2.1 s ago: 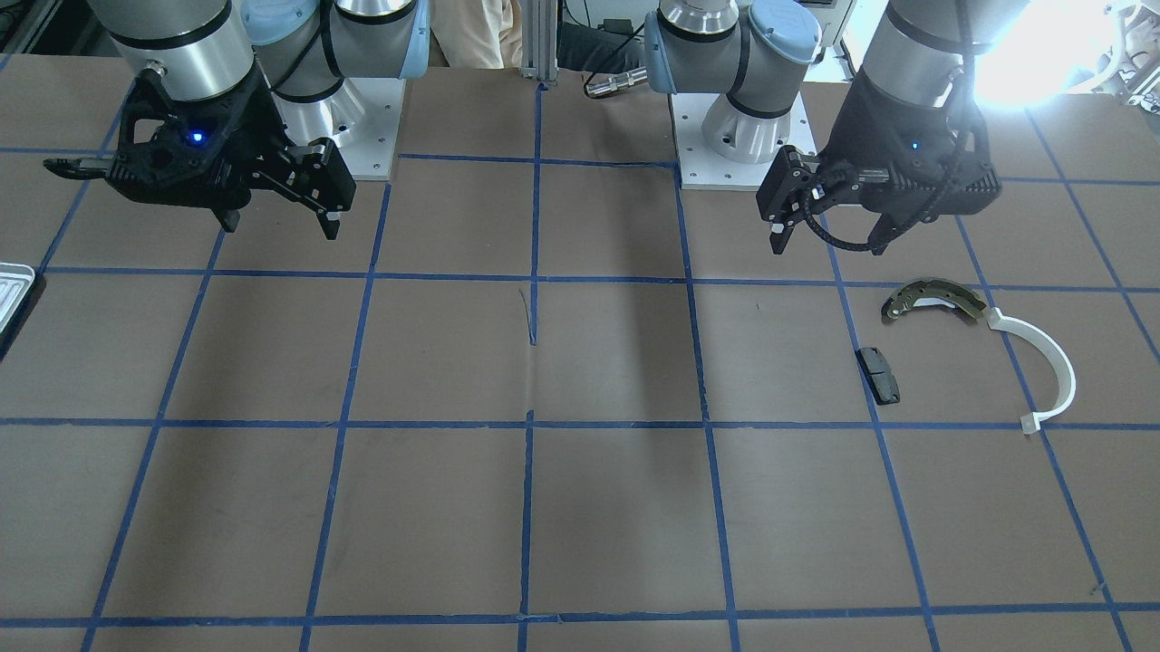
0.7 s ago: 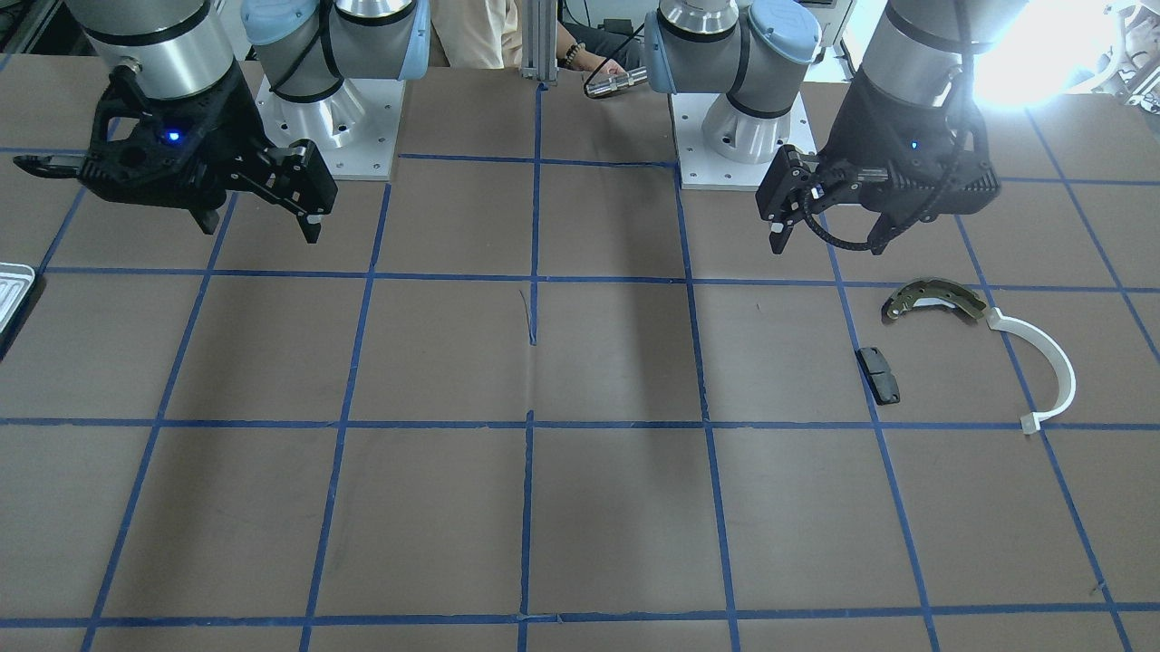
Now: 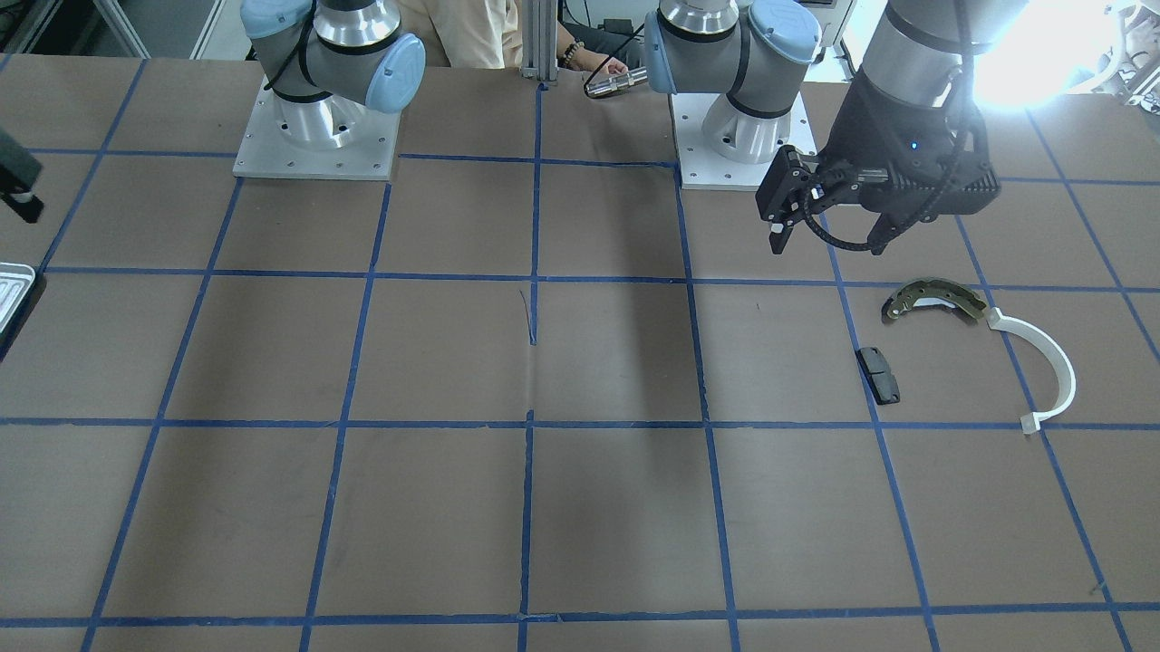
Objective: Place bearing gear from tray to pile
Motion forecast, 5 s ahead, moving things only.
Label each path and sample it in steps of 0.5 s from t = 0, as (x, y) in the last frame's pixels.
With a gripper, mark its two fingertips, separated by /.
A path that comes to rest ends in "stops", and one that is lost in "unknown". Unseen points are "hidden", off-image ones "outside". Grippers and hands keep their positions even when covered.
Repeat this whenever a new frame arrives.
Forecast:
robot's right gripper: (33, 214)/outside outside outside outside outside outside outside outside outside (174, 237)/(160, 238) (410, 293)/(399, 292)

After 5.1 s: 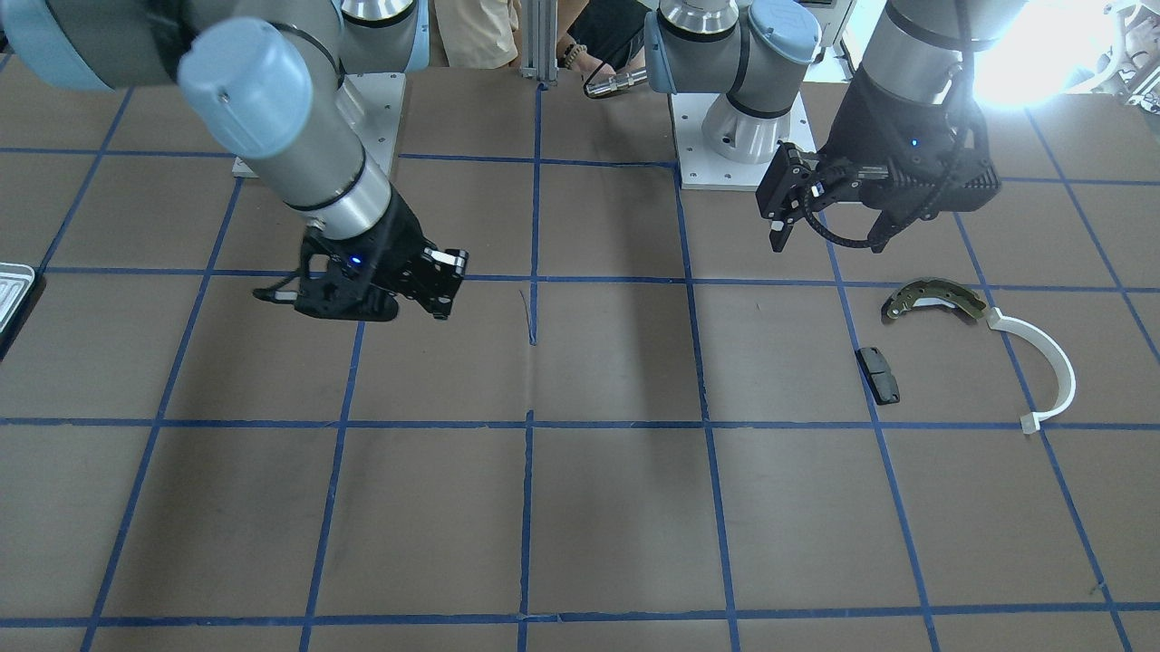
robot's left gripper: (866, 248)/(776, 248) (867, 249)/(777, 248) (867, 248)/(777, 248) (862, 252)/(772, 251) (790, 261)/(706, 257) (670, 316)/(600, 319) (613, 336)/(551, 343) (595, 353)/(535, 360) (593, 355)/(548, 360) (598, 361)/(579, 363) (637, 370)/(620, 371)
robot's right gripper: (446, 304)/(435, 304) (555, 347)/(543, 348) (561, 351)/(504, 351) (359, 275)/(279, 285) (51, 220)/outside outside outside outside outside outside outside

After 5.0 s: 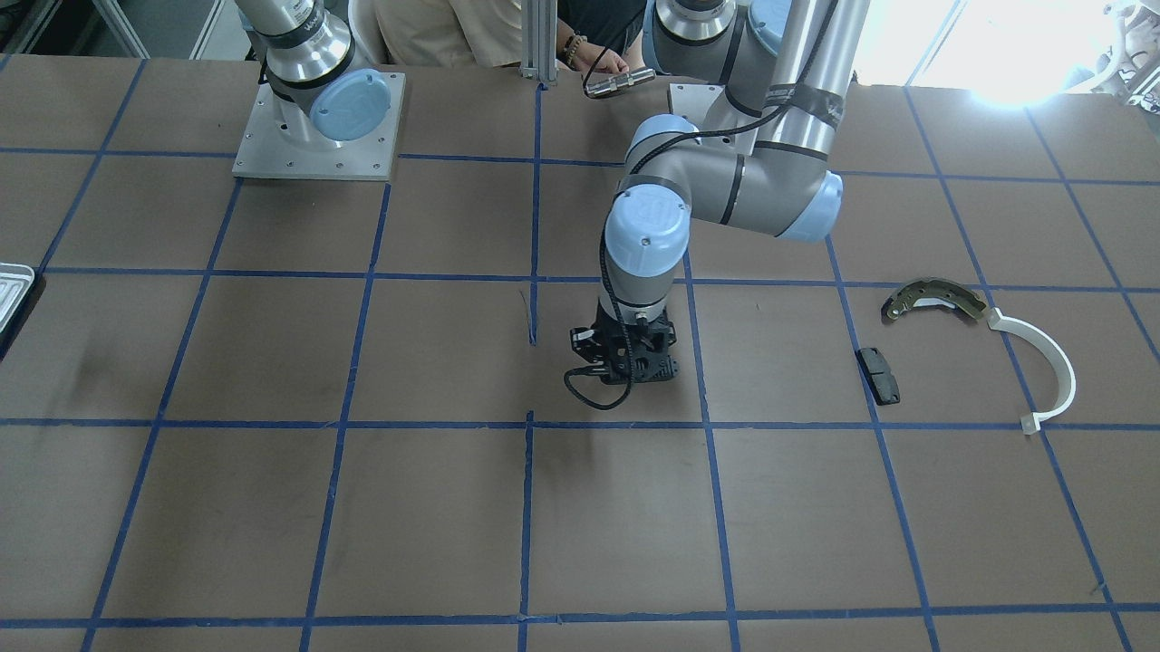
robot's left gripper: (628, 369)/(611, 370) (799, 372)/(782, 371) (930, 373)/(913, 371) (953, 387)/(937, 385) (988, 396)/(925, 388) (964, 403)/(890, 392) (802, 384)/(729, 385) (625, 364)/(557, 361) (566, 346)/(504, 343) (560, 356)/(499, 353) (554, 361)/(505, 360)
robot's right gripper: outside (120, 214)/(106, 213) (333, 238)/(321, 233) (485, 284)/(471, 280) (534, 313)/(520, 310) (552, 330)/(503, 318) (455, 344)/(390, 319) (331, 274)/(239, 259) (306, 292)/(208, 287) (304, 311)/(205, 309) (315, 282)/(220, 280)

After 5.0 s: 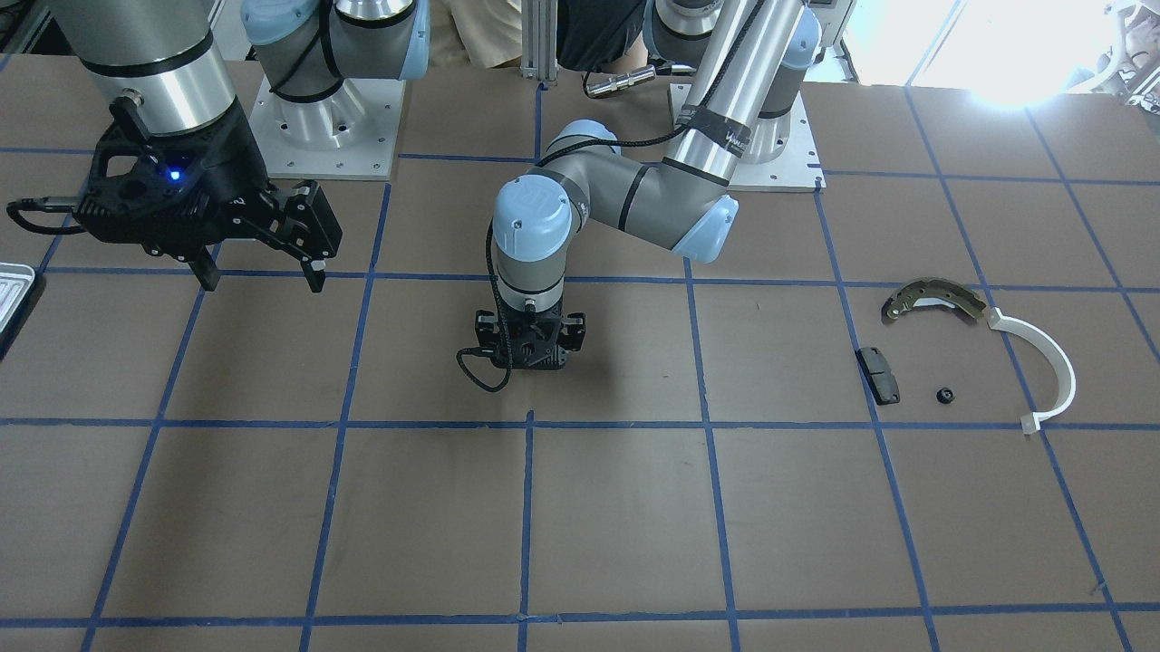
robot's left gripper: (555, 361)/(505, 360) (539, 363)/(522, 363) (571, 374)/(553, 374) (736, 387)/(718, 385) (926, 375)/(909, 372) (964, 376)/(948, 373) (951, 381)/(935, 378) (947, 383)/(932, 380) (963, 387)/(928, 379) (1006, 397)/(936, 379) (946, 368)/(866, 351)

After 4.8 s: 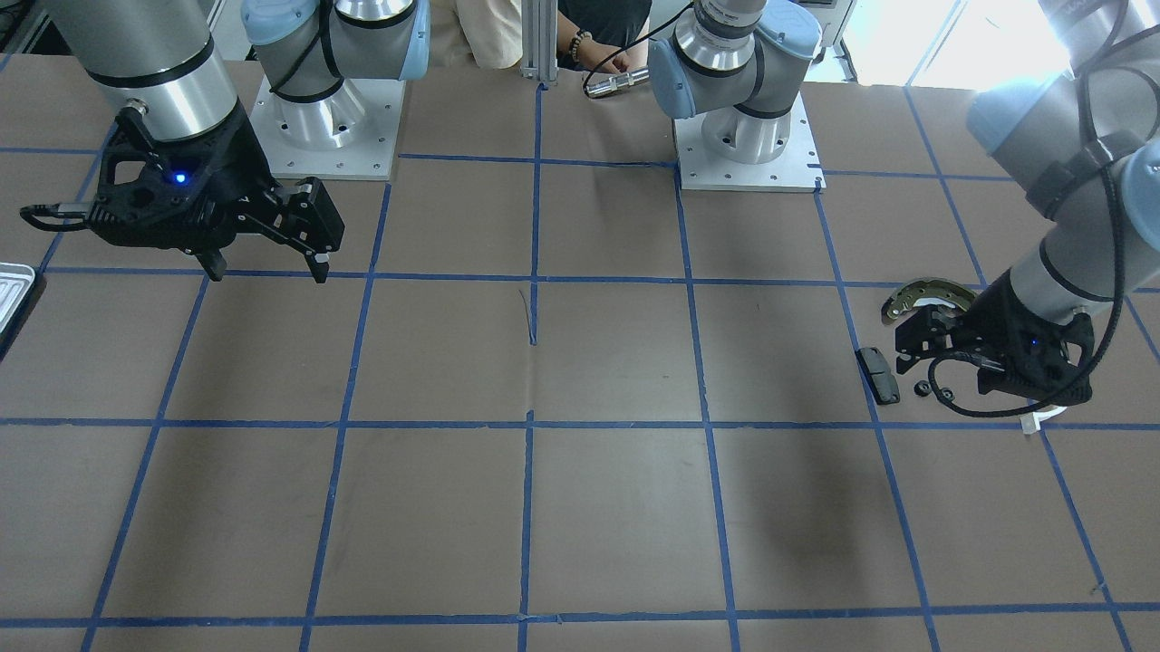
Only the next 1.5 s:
robot's left gripper: (974, 386)/(899, 368) (886, 318)/(799, 302) (828, 234)/(740, 229) (814, 223)/(727, 220)

